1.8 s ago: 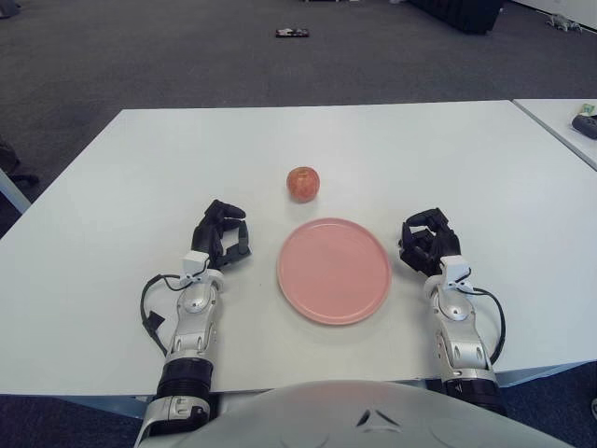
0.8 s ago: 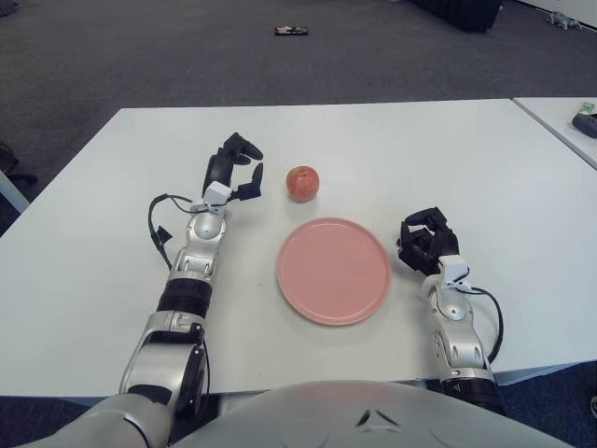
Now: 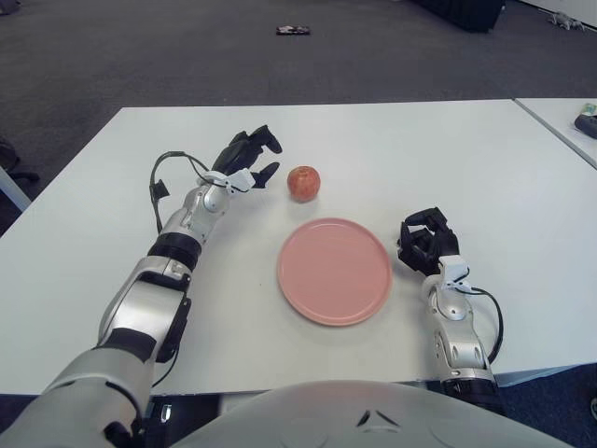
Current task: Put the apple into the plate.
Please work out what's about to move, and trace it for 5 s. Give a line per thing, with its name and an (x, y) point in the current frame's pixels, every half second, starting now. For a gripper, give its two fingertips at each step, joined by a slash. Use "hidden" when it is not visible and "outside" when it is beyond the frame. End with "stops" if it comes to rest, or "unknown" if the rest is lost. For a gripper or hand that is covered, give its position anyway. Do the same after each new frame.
left gripper: (279, 163)/(281, 151) (288, 178)/(293, 141) (294, 188)/(297, 137) (307, 193)/(310, 145) (319, 198)/(322, 151) (326, 196)/(330, 151) (326, 199)/(330, 157) (320, 201)/(324, 162) (317, 202)/(320, 163) (315, 202)/(319, 164) (307, 203)/(314, 172)

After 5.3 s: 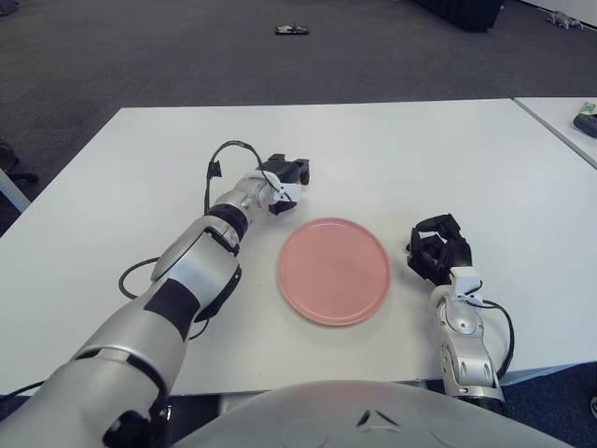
red apple: (288, 185) (287, 186) (287, 186) (287, 186) (285, 186) (287, 184) (301, 186) (308, 189) stops
left gripper: (297, 203)/(307, 182) (295, 203)/(306, 187) (294, 203)/(307, 189) (294, 203)/(306, 189) (291, 201)/(304, 187) (295, 196)/(305, 180) (303, 185)/(311, 168) (311, 171)/(319, 157) (320, 165)/(330, 156) (320, 175)/(331, 164) (315, 185)/(334, 165)

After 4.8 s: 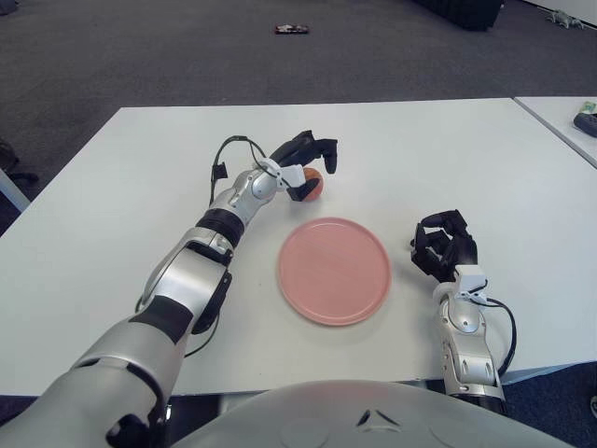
red apple: (307, 185) (307, 185) (307, 185) (307, 185) (306, 184) (304, 184) (302, 183) (299, 183) (296, 184) (290, 186) (289, 187)
left gripper: (318, 180)/(331, 173) (312, 191)/(339, 153) (311, 200)/(341, 154) (309, 208)/(340, 158) (308, 211)/(335, 162) (307, 212)/(330, 161) (306, 211)/(327, 161) (305, 209)/(322, 163) (301, 207)/(314, 177) (294, 204)/(308, 187) (292, 204)/(308, 187)

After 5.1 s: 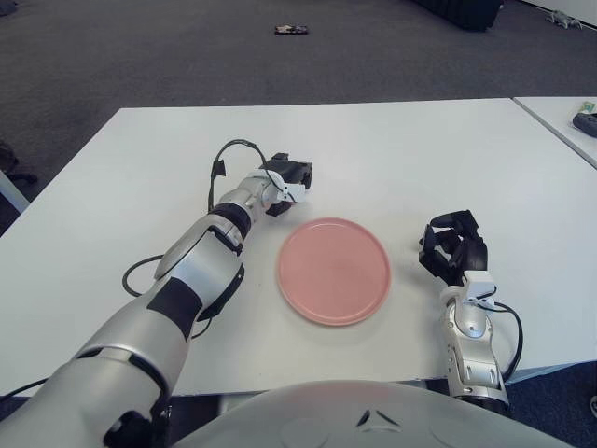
red apple: (289, 187) (288, 187) (288, 186) (291, 183) (295, 175) (303, 161) (313, 174) (320, 223) (326, 273) (332, 271) (338, 269)
left gripper: (292, 204)/(308, 188) (292, 204)/(307, 187) (292, 202)/(307, 184) (295, 197)/(310, 179) (299, 188)/(314, 168) (307, 175)/(324, 153) (313, 190)/(335, 170) (312, 237)/(338, 228) (312, 284)/(342, 286) (318, 286)/(347, 288) (325, 288)/(352, 291)

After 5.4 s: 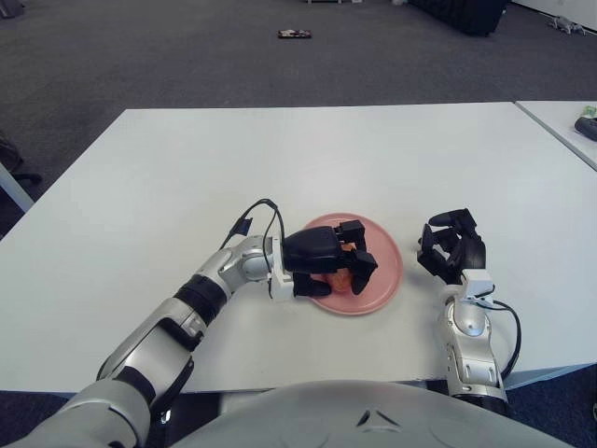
red apple: (342, 268) (342, 272) (343, 269) (343, 239) (345, 231) (349, 235) (342, 237) (335, 226) (336, 222) stops
left gripper: (330, 290)/(355, 293) (335, 298)/(364, 289) (338, 295)/(377, 276) (336, 260)/(370, 237) (328, 229)/(350, 196) (314, 202)/(323, 155) (287, 173)/(289, 120) (248, 136)/(229, 118) (227, 162)/(210, 154) (245, 200)/(237, 186) (258, 212)/(256, 197)

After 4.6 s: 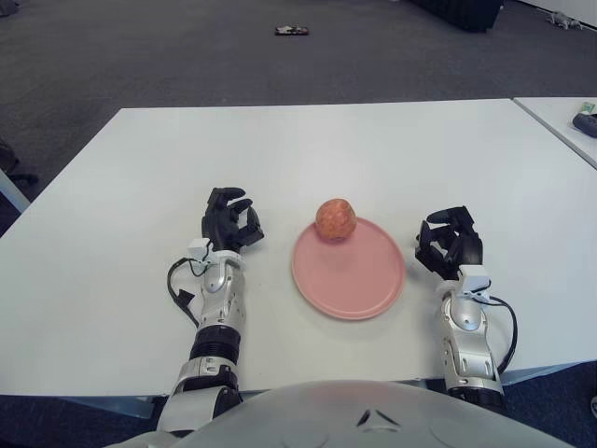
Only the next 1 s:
left gripper: (250, 207)/(244, 192) (260, 214)/(258, 198) (268, 221)/(268, 203)

